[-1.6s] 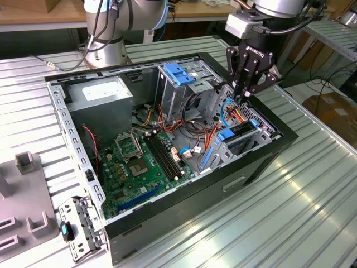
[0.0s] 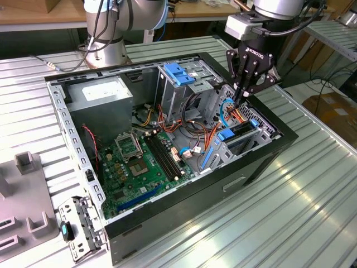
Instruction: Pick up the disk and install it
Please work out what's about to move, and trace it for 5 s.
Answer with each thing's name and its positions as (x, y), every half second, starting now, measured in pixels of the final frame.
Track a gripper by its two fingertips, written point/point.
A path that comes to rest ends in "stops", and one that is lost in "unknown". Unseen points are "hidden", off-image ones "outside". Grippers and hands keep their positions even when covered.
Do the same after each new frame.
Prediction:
gripper: (239, 100)/(241, 101) (239, 100)/(241, 101) (240, 101)/(242, 103) (241, 103)/(243, 104) (241, 105)/(243, 107) (242, 106)/(244, 108) (244, 108)/(246, 110) (245, 111)/(247, 113) (244, 113)/(246, 115) (243, 115)/(245, 116) (241, 114)/(243, 116)

